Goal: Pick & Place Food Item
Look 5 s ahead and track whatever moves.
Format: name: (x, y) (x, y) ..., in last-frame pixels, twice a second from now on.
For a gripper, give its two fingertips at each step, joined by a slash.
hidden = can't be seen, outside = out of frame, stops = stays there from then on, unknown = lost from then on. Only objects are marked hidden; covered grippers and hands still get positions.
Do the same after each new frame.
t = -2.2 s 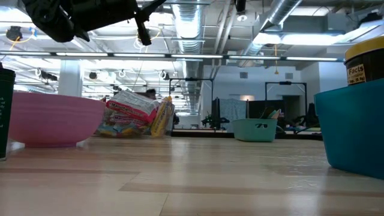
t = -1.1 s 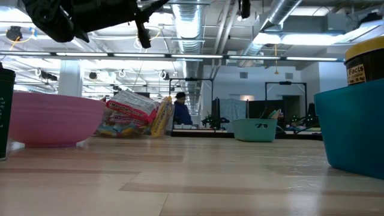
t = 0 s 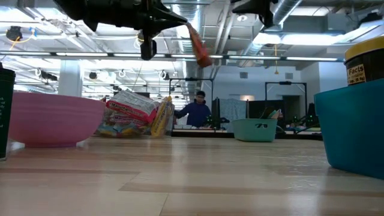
orange taco seasoning packet: (199, 46) (184, 45) (195, 39) (209, 43) (214, 40) (215, 35) (217, 34) (219, 31) (221, 30) (222, 30) (226, 28)
robot's left gripper: (187, 22)/(187, 22) (184, 23)/(184, 23) (187, 14)/(187, 14) (199, 28)/(199, 28) (202, 23)/(202, 23) (204, 15)/(204, 15) stops
robot's right gripper: (231, 3)/(233, 11) (236, 12)/(237, 19) (237, 3)/(237, 11) outside/(219, 8) outside/(219, 7) (216, 3)/(213, 12) outside/(210, 9) outside/(205, 9) (210, 1)/(207, 10) (209, 6)/(208, 7) (209, 10)/(209, 10)

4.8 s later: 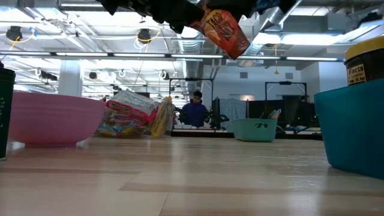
orange taco seasoning packet: (223, 29) (229, 27) (236, 16) (287, 0) hidden hidden hidden hidden hidden hidden (363, 0)
robot's left gripper: (204, 15)/(204, 15) (206, 20)/(204, 16) (207, 27)/(206, 17) (210, 18)/(210, 8) (214, 6)/outside (214, 2)/outside stops
robot's right gripper: (209, 8)/(209, 8) (215, 9)/(215, 9) (225, 3)/(225, 3) outside outside outside outside outside outside outside outside

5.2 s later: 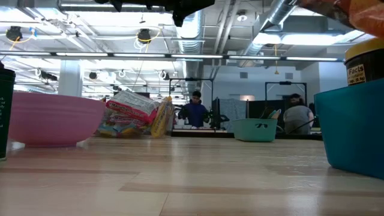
orange taco seasoning packet: (363, 0) (366, 24) (367, 41) (367, 47) (367, 52) (372, 58) (380, 66) (383, 67) stops
robot's right gripper: outside outside (363, 1)/(363, 1) (353, 5)/(353, 5) (363, 9)/(363, 10) (367, 1)/(360, 14) outside outside outside outside outside

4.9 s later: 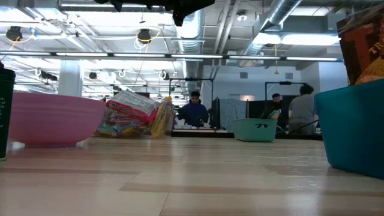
robot's left gripper: outside outside outside outside outside outside outside outside (9, 44)/outside (12, 72)/outside (14, 86)/outside
robot's right gripper: outside outside outside outside outside (275, 11)/(275, 11) (266, 22)/(266, 22) (262, 27)/(262, 27) stops

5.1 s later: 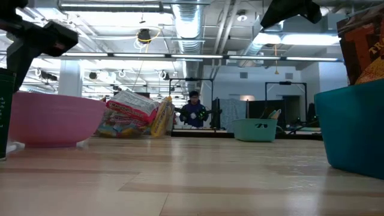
dark green tea tin: (0, 114) (0, 114) (1, 114) (3, 115) (4, 115) (4, 115) (47, 78) (102, 33) (157, 4) (198, 0) (213, 0)
robot's left gripper: (12, 90)/outside (14, 103)/outside (10, 102)/outside (3, 99)/outside (2, 99)/outside (2, 99)/outside (3, 93)/outside (70, 29)/(47, 11) outside outside outside
robot's right gripper: (263, 27)/(263, 27) (263, 27)/(263, 27) (263, 27)/(263, 27) (263, 27)/(263, 27) (263, 27)/(263, 27) (263, 27)/(263, 27) (263, 27)/(263, 27) (264, 29)/(264, 29) (251, 18)/(251, 18) outside outside

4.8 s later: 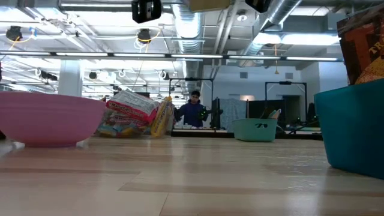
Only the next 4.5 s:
dark green tea tin: (208, 0) (221, 0) (232, 0) (235, 0) (236, 0) (236, 0) (236, 0) hidden hidden hidden
robot's left gripper: outside outside outside outside outside outside outside (204, 1)/outside (205, 0)/outside outside

